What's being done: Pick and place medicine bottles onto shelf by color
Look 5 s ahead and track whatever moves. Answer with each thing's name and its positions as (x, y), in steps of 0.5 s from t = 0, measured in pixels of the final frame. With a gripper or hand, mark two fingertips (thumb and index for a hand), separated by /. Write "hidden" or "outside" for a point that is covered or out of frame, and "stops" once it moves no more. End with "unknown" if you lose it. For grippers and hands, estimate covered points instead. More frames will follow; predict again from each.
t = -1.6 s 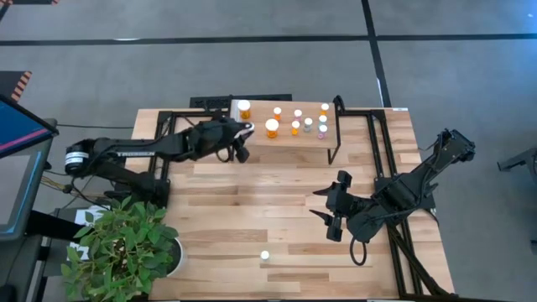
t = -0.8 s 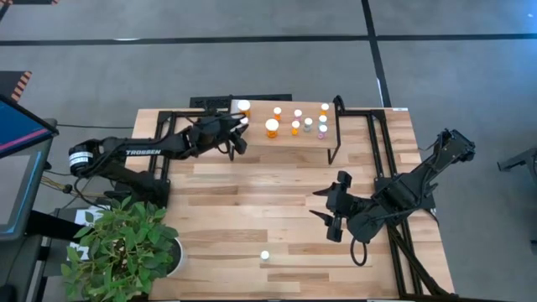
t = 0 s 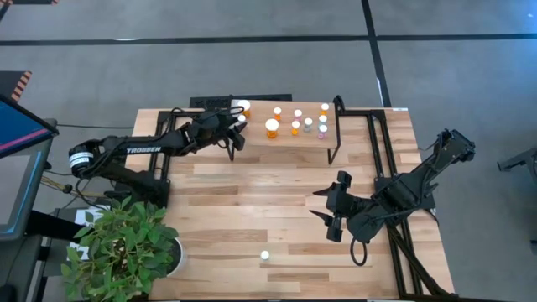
green bottle with white cap: (264, 256) (264, 256) (264, 256) (264, 256) (264, 256) (265, 255) (265, 255) (265, 254) (270, 238) (261, 168) (239, 139)
robot's left gripper: (242, 119)/(246, 123) (242, 118)/(247, 124) (237, 115)/(243, 120) (249, 157)/(250, 167) (257, 234)/(253, 243) (263, 244)/(259, 256) (271, 253)/(264, 268) (272, 250)/(268, 260) (274, 242)/(273, 247) (268, 170)/(270, 175) (245, 137)/(249, 141)
robot's right gripper: (310, 211)/(314, 194) (310, 210)/(313, 193) (310, 210)/(313, 193) (309, 209)/(313, 192) (299, 220)/(303, 204) (303, 229)/(306, 211) stops

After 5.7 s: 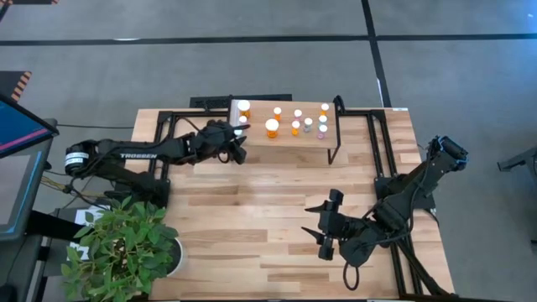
robot's left gripper: (242, 133)/(246, 136) (246, 133)/(250, 137) (245, 133)/(250, 138) (245, 132)/(251, 138) (244, 126)/(253, 135) (247, 126)/(256, 135) (242, 122)/(250, 132) (243, 144)/(246, 154) (226, 159)/(226, 159) (211, 168)/(211, 169) (193, 164)/(193, 165)
robot's right gripper: (302, 227)/(306, 209) (301, 226)/(305, 209) (301, 226)/(305, 209) (301, 226)/(305, 209) (301, 226)/(305, 209) (302, 226)/(305, 209) (302, 226)/(306, 209) (309, 212)/(314, 197) (314, 214)/(314, 196) (329, 195)/(325, 178) (348, 185)/(345, 168)

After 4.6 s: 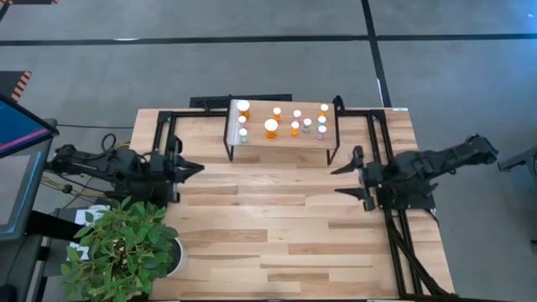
robot's left gripper: (207, 167)/(207, 167) (192, 165)/(192, 165) (198, 173)/(198, 173) (196, 183)/(196, 184) (193, 190)/(193, 191) (185, 198)/(185, 199) (186, 195)/(185, 195) (191, 194)/(191, 195) (200, 204)/(200, 204) (205, 201)/(205, 201) (207, 197)/(207, 198)
robot's right gripper: (332, 191)/(329, 174) (350, 184)/(347, 167) stops

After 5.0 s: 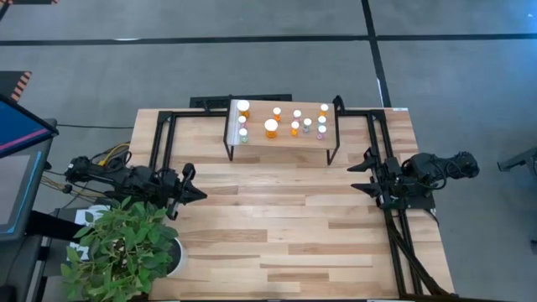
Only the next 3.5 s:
human hand: outside outside outside (18, 292)/(3, 284) (15, 298)/(11, 290) (14, 300)/(13, 291) (15, 297)/(8, 289) (16, 294)/(5, 288)

